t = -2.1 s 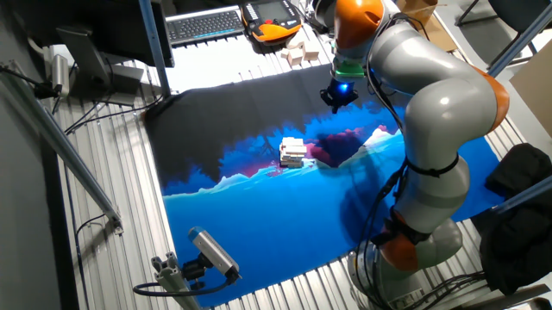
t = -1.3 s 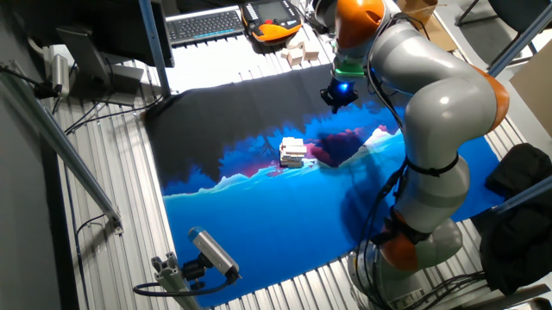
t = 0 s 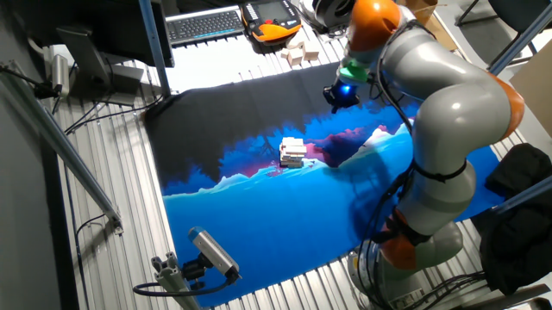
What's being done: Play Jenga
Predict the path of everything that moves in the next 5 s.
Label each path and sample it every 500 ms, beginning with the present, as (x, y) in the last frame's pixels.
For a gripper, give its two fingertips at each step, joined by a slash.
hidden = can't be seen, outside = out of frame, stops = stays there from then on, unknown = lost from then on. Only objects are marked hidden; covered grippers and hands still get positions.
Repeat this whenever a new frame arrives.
gripper: (333, 111)/(333, 111) (333, 111)/(333, 111) (327, 111)/(329, 112) (314, 108)/(325, 112) (304, 110)/(316, 114) (297, 114)/(309, 117) (292, 120)/(304, 123) (288, 126)/(300, 129) stops

